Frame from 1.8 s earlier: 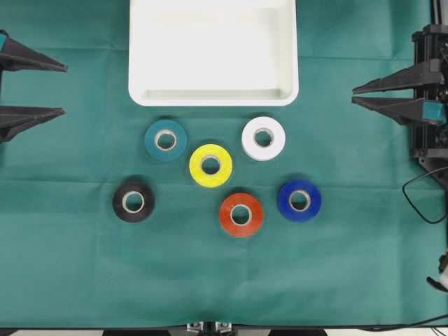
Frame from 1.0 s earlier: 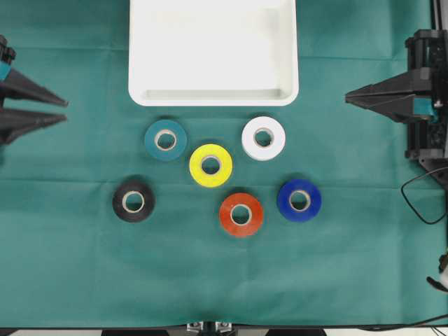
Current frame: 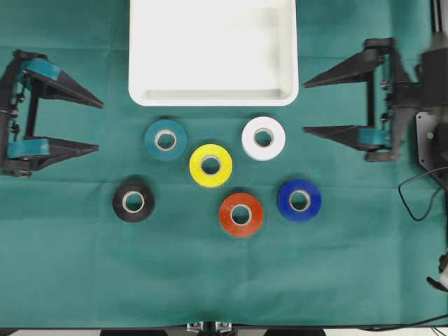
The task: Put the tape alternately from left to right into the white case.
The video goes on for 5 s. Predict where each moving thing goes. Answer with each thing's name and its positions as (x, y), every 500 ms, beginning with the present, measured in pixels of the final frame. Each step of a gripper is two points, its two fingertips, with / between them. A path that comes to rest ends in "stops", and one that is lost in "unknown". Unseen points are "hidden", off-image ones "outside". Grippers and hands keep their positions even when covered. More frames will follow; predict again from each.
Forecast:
red tape roll: (241, 214) (241, 214) (241, 214) (241, 214) (241, 214) (241, 214) (241, 214) (241, 214) (241, 214) (242, 213) (237, 199)
robot's left gripper: (102, 109)/(97, 147) (130, 125)/(126, 161) (140, 138)/(136, 172) stops
robot's right gripper: (309, 132)/(308, 83) (266, 150)/(266, 103) (250, 164)/(248, 120) (248, 172)/(245, 129) (256, 204)/(253, 162) (252, 207)/(253, 167) (240, 215)/(245, 177) (237, 220)/(244, 183) (237, 219)/(246, 183) (239, 207)/(242, 194) (233, 203)/(236, 189)

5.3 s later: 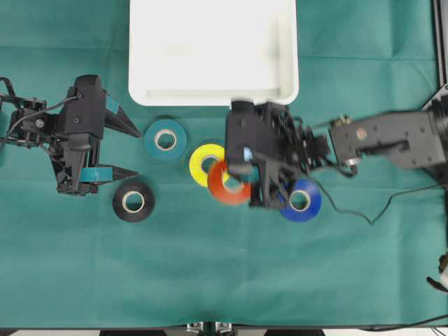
red tape roll: (230, 182) (209, 141) (188, 100) (172, 67) (172, 64) (171, 67) stops
robot's right gripper: (227, 176)/(229, 161) (203, 86)/(208, 72) (178, 67)/(182, 53) (169, 59)/(173, 46) (169, 53)/(174, 41) (167, 62)/(173, 44) (163, 71)/(174, 34) (163, 79)/(173, 41) (181, 98)/(187, 56) (210, 153)/(207, 108) (239, 185)/(230, 141)

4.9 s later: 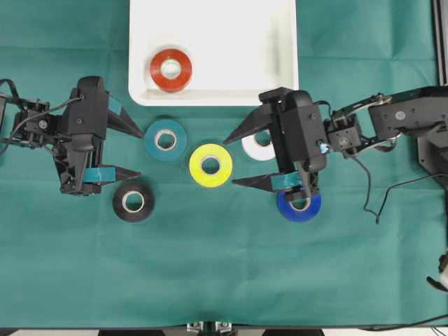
black tape roll: (134, 202) (134, 202) (134, 202) (134, 202) (134, 202) (134, 202) (134, 202) (134, 202) (134, 197) (131, 199) (136, 183)
robot's left gripper: (141, 140)/(138, 173) (141, 140)/(138, 173) (135, 148)/(134, 180) (131, 166)/(134, 196) (131, 170)/(135, 199) (124, 170)/(128, 198) (124, 170)/(129, 198) (127, 171)/(133, 199) (131, 181)/(132, 188) (131, 183)/(132, 186) (132, 181)/(133, 184)
robot's right gripper: (234, 184)/(226, 139) (242, 185)/(234, 142) (242, 185)/(234, 142) (242, 185)/(234, 142) stops

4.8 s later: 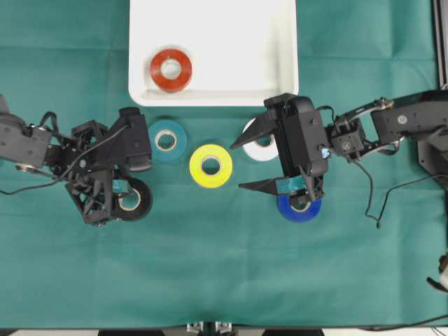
black tape roll: (130, 199) (145, 156) (155, 101) (160, 46) (166, 30) (168, 27) (170, 23) stops
robot's left gripper: (131, 184)/(131, 187) (139, 160)/(140, 163) (157, 92)/(157, 95) (157, 28)/(158, 31) (167, 14)/(168, 17) (166, 12)/(167, 15) outside/(173, 27) outside/(166, 33) (145, 47)/(152, 84) (141, 100)/(138, 139) (144, 129)/(135, 169)

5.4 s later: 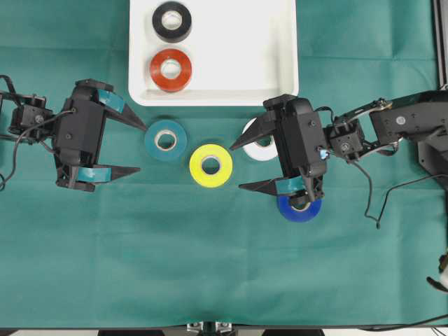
white tape roll: (263, 139) (263, 139) (263, 139) (263, 139) (263, 139) (263, 139) (261, 136) (250, 141) (240, 145) (238, 122) (232, 75)
robot's right gripper: (243, 189)/(234, 147) (246, 189)/(238, 147) (256, 178)/(254, 138) (262, 174)/(265, 135) (263, 169)/(268, 133) (258, 167)/(264, 133) (258, 157)/(261, 143) (246, 168)/(247, 153) (240, 173)/(240, 158) (236, 146)/(238, 131) (226, 92)/(230, 78)

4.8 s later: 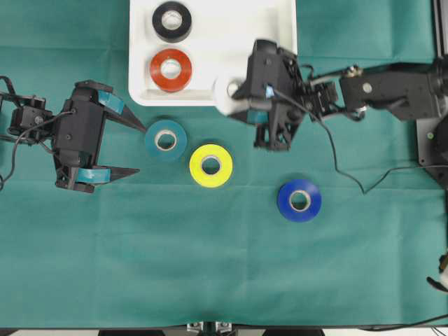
white tape roll: (235, 93) (227, 44) (223, 25) (225, 18) (217, 26) stops
robot's left gripper: (144, 132)/(136, 172) (144, 132)/(136, 172) (144, 133)/(136, 172) (144, 133)/(136, 172) (144, 133)/(136, 172) (144, 133)/(136, 172) (144, 132)/(136, 172) (144, 133)/(136, 172) (144, 133)/(136, 172) (145, 135)/(137, 173) (160, 143)/(152, 179)
robot's right gripper: (230, 117)/(233, 103) (220, 63)/(224, 50) (212, 45)/(217, 33) (215, 38)/(221, 26) (203, 49)/(216, 17) (205, 51)/(218, 20) (215, 84)/(223, 49) (222, 142)/(222, 104) (232, 165)/(229, 127) (237, 170)/(233, 132) (237, 170)/(233, 132)

